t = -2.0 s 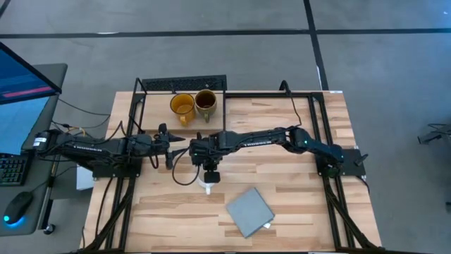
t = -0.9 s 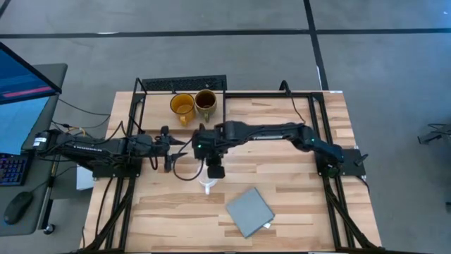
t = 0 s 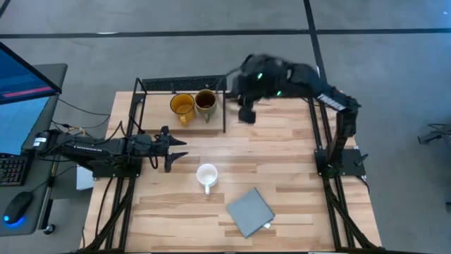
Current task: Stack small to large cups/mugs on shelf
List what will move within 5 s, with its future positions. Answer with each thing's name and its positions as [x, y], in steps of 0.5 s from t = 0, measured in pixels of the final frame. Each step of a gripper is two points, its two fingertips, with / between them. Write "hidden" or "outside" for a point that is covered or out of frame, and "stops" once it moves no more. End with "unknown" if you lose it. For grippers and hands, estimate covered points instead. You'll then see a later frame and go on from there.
robot's left gripper: [188, 143]/[189, 152] [188, 145]/[189, 153] [188, 145]/[189, 154] [188, 145]/[189, 154] [188, 145]/[189, 154] [189, 142]/[189, 151] [193, 140]/[193, 150] [202, 146]/[202, 155] [205, 157]/[205, 166] [209, 163]/[208, 171] [207, 162]/[207, 169]
robot's right gripper: [228, 102]/[229, 96] [234, 84]/[234, 78] [255, 99]/[256, 95] [275, 128]/[275, 123] [281, 136]/[281, 131] [282, 139]/[282, 134] [281, 139]/[281, 134] [280, 141]/[280, 136] stops

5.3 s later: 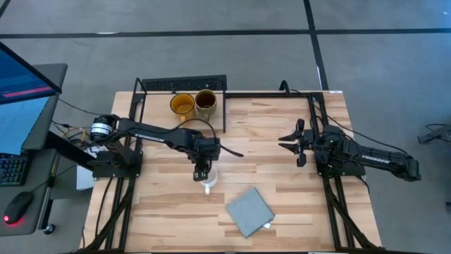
small white mug: [207, 177] [204, 179] [199, 178] [193, 163] [168, 123] [159, 113] [159, 108] stops
robot's left gripper: [208, 163]/[208, 169] [206, 169]/[206, 170] [200, 169]/[200, 169] [193, 152]/[193, 152] [164, 113]/[164, 113] [154, 103]/[154, 103] [154, 102]/[154, 102] [159, 101]/[159, 101] stops

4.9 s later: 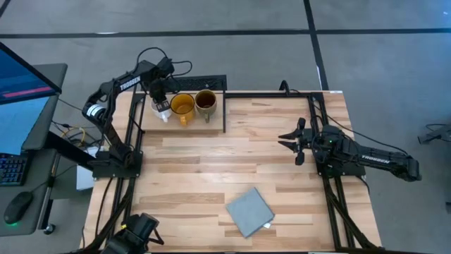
robot's left gripper: [160, 101]/[161, 102] [162, 102]/[162, 102] [161, 102]/[161, 103] [161, 102]/[161, 103] [160, 101]/[161, 104] [159, 101]/[160, 105] [155, 95]/[157, 99] [168, 109]/[169, 112] [167, 117]/[169, 121] stops

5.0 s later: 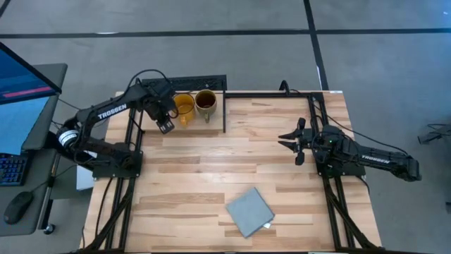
robot's left gripper: [165, 119]/[167, 122] [163, 123]/[165, 126] [164, 111]/[165, 115] [152, 109]/[154, 114] [165, 118]/[166, 122] [171, 123]/[173, 126] stops

